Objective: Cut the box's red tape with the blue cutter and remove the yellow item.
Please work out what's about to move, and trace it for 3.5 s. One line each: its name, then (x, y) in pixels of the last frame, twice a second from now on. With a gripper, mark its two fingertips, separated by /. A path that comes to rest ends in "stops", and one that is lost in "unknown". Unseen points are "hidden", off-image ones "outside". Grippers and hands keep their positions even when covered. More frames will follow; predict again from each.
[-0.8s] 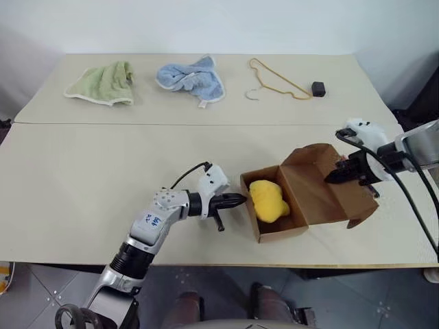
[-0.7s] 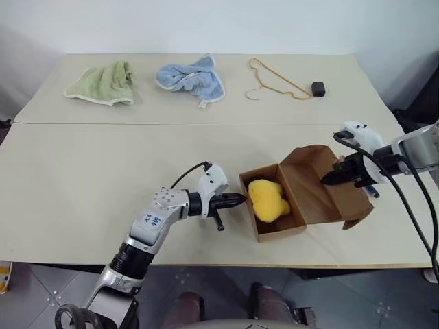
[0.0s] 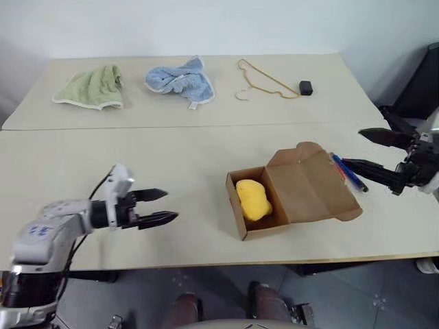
brown cardboard box: (292, 193) (303, 195) (296, 194) (303, 195) (302, 193) (270, 186) (275, 188) (270, 187)
yellow plush toy: (253, 199) (263, 201) (257, 201) (262, 202) (265, 196) (173, 133) (98, 180) (91, 184)
left gripper: (178, 215)/(168, 193) (123, 222)/(107, 204) (252, 196)/(252, 164) (268, 208)/(270, 182) (272, 193)/(272, 186) (165, 130)/(166, 125) (100, 175)/(85, 170) (106, 176)/(78, 168)
right gripper: (341, 160)/(358, 132) (327, 225)/(330, 181) (346, 225)/(361, 182) (338, 226)/(361, 183) (341, 210)/(366, 169) (294, 202)/(307, 160) (265, 211)/(272, 169) (272, 208)/(280, 169)

